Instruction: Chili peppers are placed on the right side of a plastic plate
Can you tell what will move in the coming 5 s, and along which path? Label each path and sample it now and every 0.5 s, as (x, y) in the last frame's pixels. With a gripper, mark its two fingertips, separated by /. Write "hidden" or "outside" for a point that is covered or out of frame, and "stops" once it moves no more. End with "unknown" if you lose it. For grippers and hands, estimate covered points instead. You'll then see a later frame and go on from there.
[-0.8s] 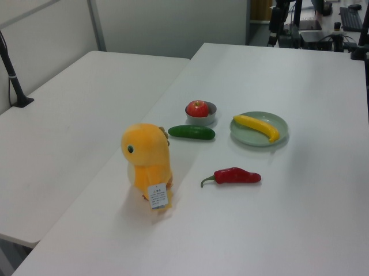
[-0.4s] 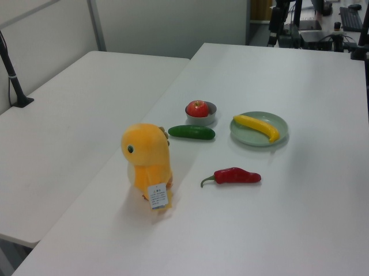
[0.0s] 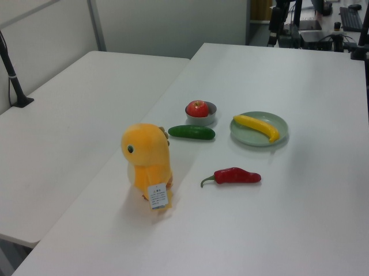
red chili pepper: (234, 176) (234, 176) (234, 176) (234, 176) (234, 176) (234, 176) (234, 176) (234, 176) (234, 176) (233, 176) (233, 164)
gripper: (278, 35)/(272, 44) (278, 36)/(272, 44) (276, 38)/(275, 47) (280, 56)/(285, 66) (278, 80)/(281, 90) (265, 105)/(266, 117) (249, 135)/(248, 149) (243, 151)/(241, 166) (238, 166)/(235, 183) (236, 174)/(235, 182) (236, 166)/(235, 173)

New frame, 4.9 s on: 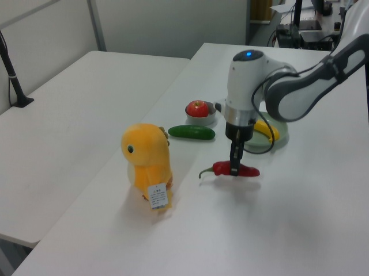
red chili pepper: (232, 169) (239, 123) (249, 85) (259, 63) (268, 70) (269, 86) (267, 102) (263, 108) stops
gripper: (236, 169)/(234, 176) (241, 126)/(239, 132) (254, 80)/(251, 84) (262, 63)/(260, 65) (271, 70)/(269, 72) (271, 83)/(270, 86) (271, 101)/(269, 105) (266, 109)/(264, 114) (267, 102)/(263, 111) (269, 76)/(263, 84) (297, 31)/(287, 35)

